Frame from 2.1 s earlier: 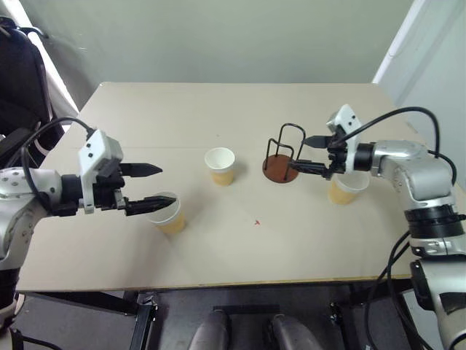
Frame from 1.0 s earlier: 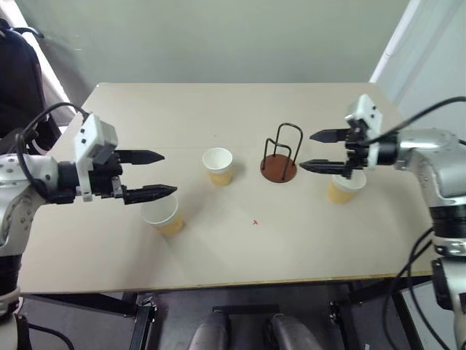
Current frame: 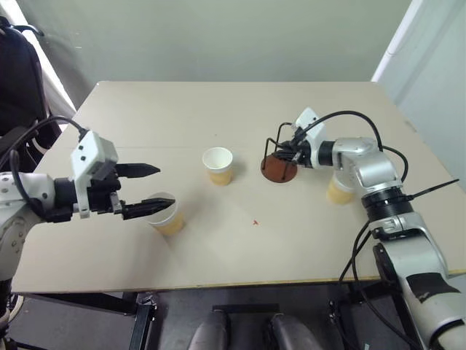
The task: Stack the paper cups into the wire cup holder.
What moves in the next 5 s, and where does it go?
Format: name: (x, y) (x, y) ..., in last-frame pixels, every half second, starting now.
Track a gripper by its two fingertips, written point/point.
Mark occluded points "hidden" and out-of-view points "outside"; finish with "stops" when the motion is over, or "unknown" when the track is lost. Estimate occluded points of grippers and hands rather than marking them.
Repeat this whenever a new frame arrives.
wire cup holder with wooden base: (281, 156) (264, 185) (255, 208) (256, 215) stops
paper cup: (345, 185) (345, 185) (345, 185) (345, 185) (344, 185) (342, 184) (340, 185) (338, 186) (313, 172) (284, 190) (256, 209)
left gripper: (160, 171)/(175, 201) (163, 167)/(179, 197) (167, 166)/(181, 197) (173, 164)/(185, 195) (194, 161)/(202, 197) (214, 168)/(216, 209) (206, 168)/(210, 209) (197, 168)/(204, 209) (190, 170)/(197, 211) (187, 173)/(194, 213) (183, 176)/(191, 216)
right gripper: (276, 148)/(272, 154) (263, 178)/(260, 183) (256, 206)/(254, 212) (262, 207)/(266, 227) (300, 182)/(306, 220) (353, 169)/(348, 198) (348, 176)/(342, 197) (342, 184)/(336, 195) (321, 166)/(317, 179) (292, 175)/(295, 195) (264, 184)/(273, 211)

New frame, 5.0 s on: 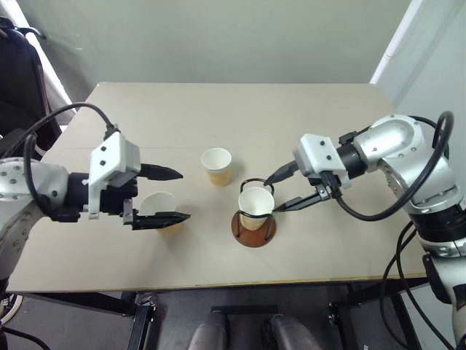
wire cup holder with wooden base: (256, 215) (257, 217) (253, 216) (256, 216) (258, 216) (259, 216) (261, 216) (261, 216) (262, 216) (267, 215) (267, 215)
paper cup: (256, 209) (259, 210) (255, 209) (257, 209) (259, 209) (260, 210) (262, 210) (262, 210) (263, 210) (269, 209) (269, 209)
paper cup: (162, 213) (163, 213) (157, 216) (178, 199) (232, 153) (250, 172) (258, 185) (265, 200) (264, 203) (270, 203) (270, 203)
paper cup: (218, 166) (221, 166) (216, 167) (219, 167) (221, 166) (223, 166) stops
left gripper: (183, 176)/(191, 216) (156, 205)/(159, 241) (153, 220)/(154, 243) (175, 209)/(179, 214) (224, 166)/(227, 170) (240, 183)/(243, 189) (247, 187)/(245, 199) (247, 177)/(237, 201) (222, 142)/(221, 174) (223, 154)/(223, 179) (231, 169)/(232, 174)
right gripper: (264, 184)/(273, 211) (352, 125)/(360, 163) (368, 133)/(373, 170) (378, 133)/(378, 169) (383, 127)/(380, 165) (387, 128)/(381, 167) (386, 129)/(379, 167) (389, 129)/(381, 168) (387, 130)/(380, 168) (384, 132)/(376, 170) (384, 140)/(376, 179)

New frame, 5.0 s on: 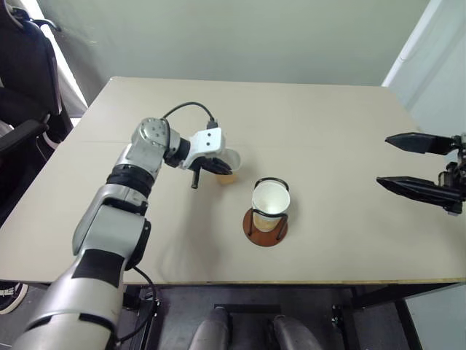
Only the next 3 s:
paper cup: (226, 166) (228, 153) (268, 172) (271, 181) (272, 201) (271, 200) (267, 200)
left gripper: (231, 169)/(232, 174) (231, 154)/(232, 158) (266, 176)/(267, 182) (269, 185)/(269, 192) (258, 171)/(248, 199) (170, 175)/(172, 204) (147, 173)/(151, 205)
right gripper: (384, 140)/(376, 179) (384, 135)/(376, 174) (386, 132)/(376, 171) (390, 139)/(381, 176) (386, 142)/(377, 180) (397, 169)/(394, 203) (414, 156)/(414, 192)

